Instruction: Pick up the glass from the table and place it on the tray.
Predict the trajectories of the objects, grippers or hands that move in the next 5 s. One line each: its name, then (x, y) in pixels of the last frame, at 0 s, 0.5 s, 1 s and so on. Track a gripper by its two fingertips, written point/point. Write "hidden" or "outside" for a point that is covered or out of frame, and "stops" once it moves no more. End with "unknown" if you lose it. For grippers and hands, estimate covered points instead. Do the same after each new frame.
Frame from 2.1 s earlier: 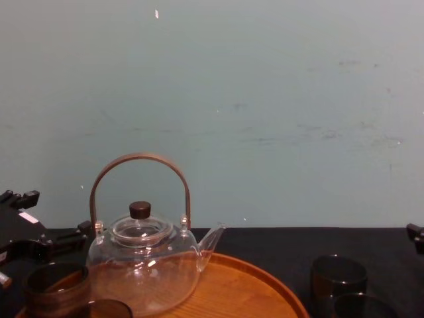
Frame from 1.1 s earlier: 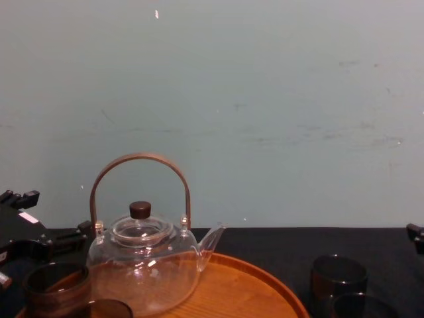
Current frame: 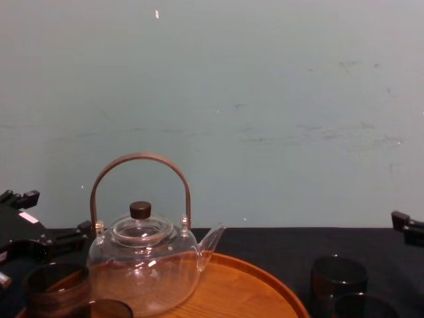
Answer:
right gripper: (395, 219)/(423, 191) (374, 238)/(423, 202) (356, 280)/(409, 240) (370, 299)/(423, 263) (379, 317)/(423, 294) (373, 317)/(423, 306) (361, 317)/(416, 309) (346, 317)/(400, 311) (332, 317)/(385, 307) (327, 317)/(379, 306) (327, 317)/(379, 307)

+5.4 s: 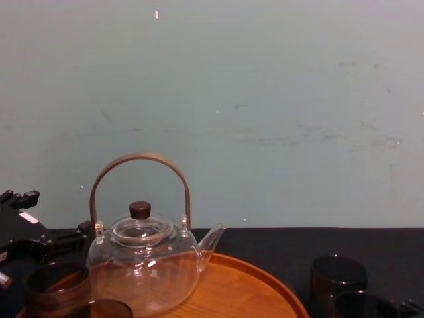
smoky glass cup: (364, 317) (364, 317) (364, 317) (359, 313) (274, 299) (229, 313) (212, 317) stops
right gripper: (327, 317)/(379, 307) (328, 317)/(379, 308) (328, 317)/(378, 308) (323, 317)/(372, 296) (243, 310)/(291, 281) (197, 316)/(245, 296) (180, 317)/(227, 312) (180, 317)/(228, 317) (181, 317)/(229, 317) (179, 317)/(230, 317) (194, 294)/(246, 263)

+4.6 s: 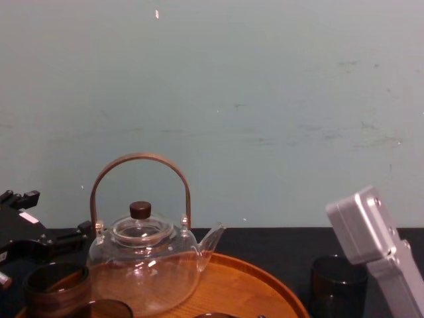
right gripper: (179, 317)/(231, 317) (197, 288)/(250, 250) (269, 270)/(321, 237) (349, 281)/(397, 257) (380, 289)/(423, 271) (366, 293)/(413, 275) (344, 294)/(388, 277) (337, 295)/(380, 277) (324, 294)/(366, 275) (313, 289)/(354, 270) (309, 287)/(348, 269)

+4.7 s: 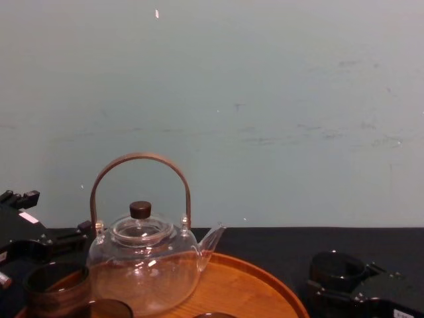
smoky glass cup: (337, 285) (337, 285) (337, 285) (322, 263) (276, 260) (243, 267) (235, 277) (235, 282) (234, 286) stops
right gripper: (309, 288)/(348, 268) (309, 287)/(347, 269) (309, 287)/(347, 269) (295, 264)/(332, 246) (251, 263)/(287, 242) (217, 272)/(253, 249) (207, 283)/(244, 259) (207, 288)/(244, 263) (207, 283)/(246, 257) (220, 245)/(260, 219) (273, 233)/(317, 210)

